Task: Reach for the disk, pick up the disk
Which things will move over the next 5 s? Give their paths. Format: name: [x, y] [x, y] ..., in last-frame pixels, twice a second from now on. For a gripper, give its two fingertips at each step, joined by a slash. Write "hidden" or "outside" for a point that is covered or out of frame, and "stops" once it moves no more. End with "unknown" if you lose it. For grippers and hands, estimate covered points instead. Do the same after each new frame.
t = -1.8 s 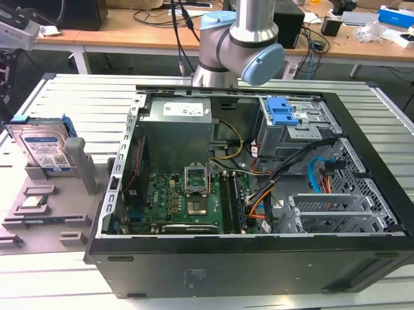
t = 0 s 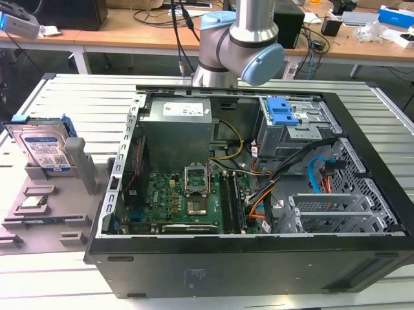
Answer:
black robot gripper: [1, 124]/[7, 119] [1, 124]/[7, 118] [0, 125]/[5, 116] [0, 127]/[3, 111] [3, 129]/[7, 111] [7, 130]/[13, 112] [11, 131]/[18, 113] [15, 132]/[24, 114] [19, 134]/[29, 116] [21, 139]/[31, 120] [24, 143]/[33, 124]

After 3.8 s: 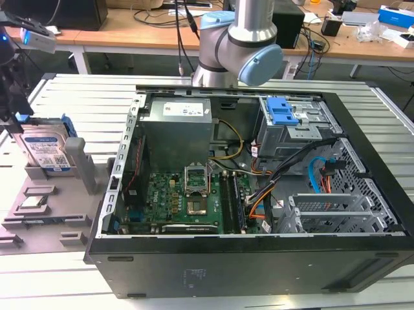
black robot gripper: [17, 132]/[28, 114] [20, 137]/[30, 118] [23, 141]/[32, 122] [25, 146]/[34, 126] [27, 145]/[33, 129] [28, 144]/[32, 131] [28, 144]/[32, 131] [28, 144]/[32, 131] [28, 144]/[32, 131] [27, 143]/[32, 130] [24, 138]/[29, 125]

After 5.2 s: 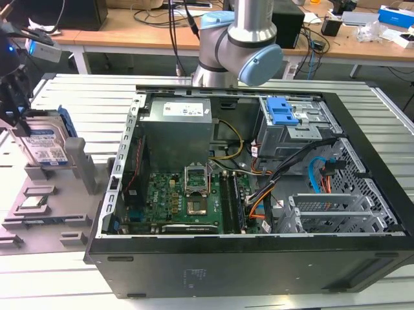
hard disk in blue caddy: [43, 139] [41, 136] [39, 133] [38, 130] [35, 126] [33, 122] [30, 115] [27, 108] [23, 101] [20, 95] [16, 86]
black robot gripper: [23, 136]/[28, 123] [21, 133]/[26, 119] [19, 129]/[24, 115] [17, 125]/[22, 112] [14, 121]/[19, 107] [11, 116]/[16, 102] outside outside outside outside outside

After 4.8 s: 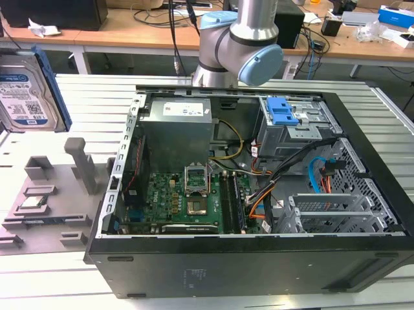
hard disk in blue caddy: [17, 90] [14, 80] [10, 70] [7, 60] [3, 49] [2, 45] [1, 41] [1, 39] [7, 39] [17, 39] [28, 39]

